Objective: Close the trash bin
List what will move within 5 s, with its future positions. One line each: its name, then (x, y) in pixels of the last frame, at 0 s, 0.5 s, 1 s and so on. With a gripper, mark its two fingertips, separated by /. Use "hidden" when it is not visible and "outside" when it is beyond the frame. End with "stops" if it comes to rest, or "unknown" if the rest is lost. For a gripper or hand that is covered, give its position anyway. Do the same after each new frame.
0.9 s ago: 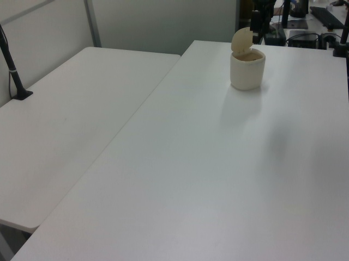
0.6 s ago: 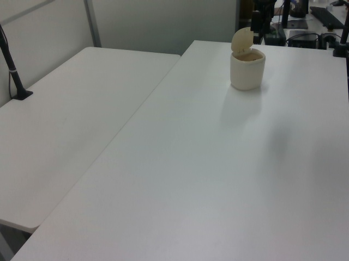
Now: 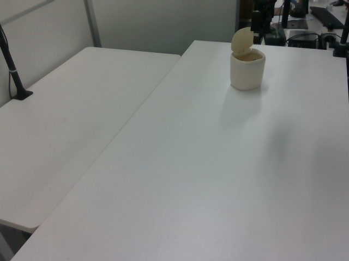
cream trash bin lid: (244, 40) (244, 40) (244, 40) (244, 40) (244, 40) (244, 40) (245, 41) (247, 50) (247, 54) stops
gripper: (266, 34)/(257, 43) (264, 39)/(261, 42) (264, 33)/(264, 33) (260, 17)/(260, 17) (243, 18)/(243, 18) (241, 24)/(241, 24) (242, 32)/(242, 32) (248, 48)/(248, 48) (247, 57)/(247, 57) (245, 57)/(245, 57) (253, 44)/(250, 45)

